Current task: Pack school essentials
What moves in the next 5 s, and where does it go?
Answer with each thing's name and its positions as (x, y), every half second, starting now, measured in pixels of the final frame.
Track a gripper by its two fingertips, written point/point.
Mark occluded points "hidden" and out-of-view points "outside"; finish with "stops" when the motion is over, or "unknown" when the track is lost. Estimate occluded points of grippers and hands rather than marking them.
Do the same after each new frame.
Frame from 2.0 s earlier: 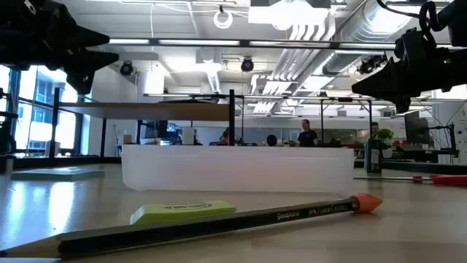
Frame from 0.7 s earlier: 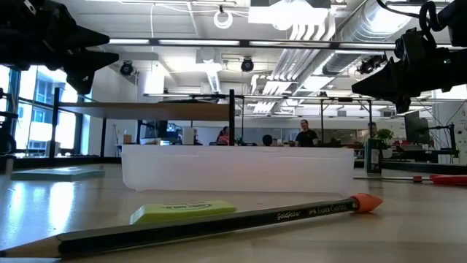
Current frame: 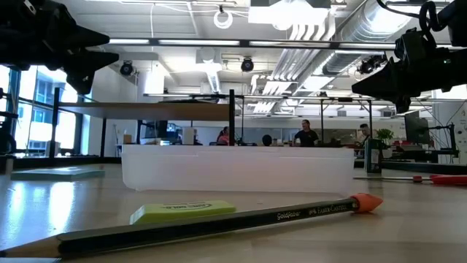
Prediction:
robot's left gripper: (118, 56)/(111, 40) (118, 55)/(111, 40) (120, 59)/(115, 42) (121, 63)/(118, 44) (121, 64)/(114, 36) (119, 40)/(111, 17) (116, 46)/(112, 28) (103, 72)/(96, 59) (96, 96)/(70, 81) (91, 126)/(59, 118) (86, 150)/(52, 152)

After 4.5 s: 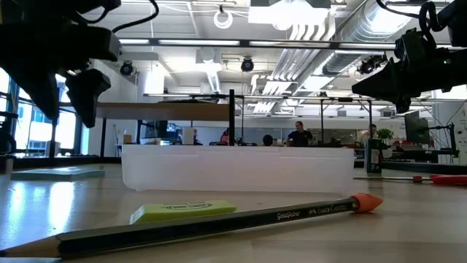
light blue sticky note pad: (58, 174) (58, 174) (58, 174) (58, 174) (55, 170) (55, 167) (99, 132) (156, 93) (190, 97) (182, 141) (182, 172)
robot's left gripper: (91, 126)/(59, 118) (86, 150)/(52, 152) (87, 163)/(50, 167) (86, 174)/(45, 181) (85, 175)/(52, 182) (82, 175)/(58, 180) (114, 143)/(101, 140) (183, 89)/(177, 78) (210, 107)/(206, 97) (202, 148)/(198, 145) (206, 149)/(197, 143)

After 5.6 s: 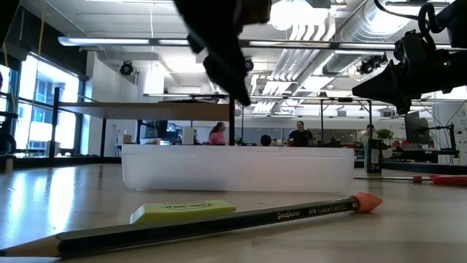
robot's left gripper: (250, 102)/(250, 77) (290, 28)/outside outside (204, 10)/outside (197, 14)/outside (197, 14)/outside (192, 32)/(207, 1) (189, 21)/outside (187, 6)/outside (188, 5)/outside (191, 3)/outside
robot's right gripper: (352, 92)/(352, 93) (352, 92)/(352, 93) (352, 91)/(352, 92) (351, 60)/(351, 61) (366, 1)/(365, 4) outside outside outside outside outside outside

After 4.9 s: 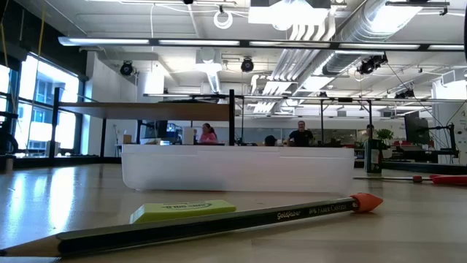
orange pencil with pink cap eraser: hidden hidden hidden hidden hidden (293, 34) (245, 42) (240, 83) (244, 114) (249, 125) (253, 174)
robot's left gripper: (192, 3)/outside (191, 3)/outside outside outside outside outside outside outside outside outside outside
robot's right gripper: outside outside outside outside outside (317, 27)/(318, 29) (283, 55)/(284, 57) (299, 106)/(299, 107) (316, 143)/(316, 144) (319, 142)/(319, 146) (321, 122)/(321, 135)

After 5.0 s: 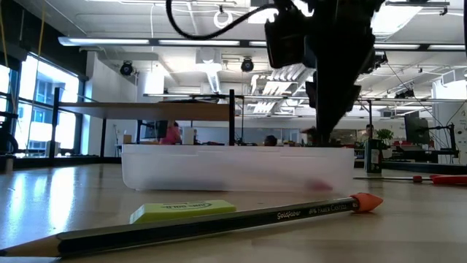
robot's left gripper: outside outside outside outside outside (199, 21)/outside (192, 84)/(241, 40) (178, 132)/(222, 123) (174, 139)/(204, 136) (195, 145)/(222, 142) (193, 153)/(212, 153)
robot's right gripper: (321, 122)/(321, 135) (271, 68)/(276, 85) (277, 10)/(282, 27) outside/(309, 1) outside outside/(353, 5) outside/(368, 8) outside/(369, 11) outside/(368, 13) (371, 0)/(372, 16) (371, 0)/(372, 16)

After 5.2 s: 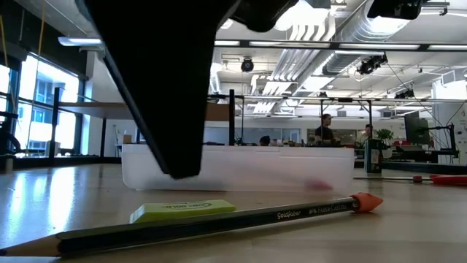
lime green eraser: (183, 214) (183, 214) (184, 215) (190, 217) (190, 206) (205, 148) (232, 117) (243, 134) (244, 161) (244, 178) (244, 178)
dark pencil with orange cap eraser: (194, 227) (194, 234) (206, 236) stops
robot's left gripper: (194, 166)/(214, 169) (187, 200)/(203, 218) (177, 237)/(183, 256) (177, 251)/(178, 259) (193, 219)/(195, 225) (205, 147)/(207, 149) (231, 104)/(232, 104) (239, 120)/(238, 120) (242, 124)/(241, 123) (231, 110)/(230, 104) (236, 44)/(234, 33)
robot's right gripper: outside/(372, 16) outside/(372, 16) (370, 0)/(372, 16) (370, 0)/(372, 16) (370, 0)/(372, 16) outside/(371, 15) outside/(372, 15) outside/(372, 15) (364, 3)/(368, 18) (364, 8)/(368, 22) (371, 15)/(375, 28)

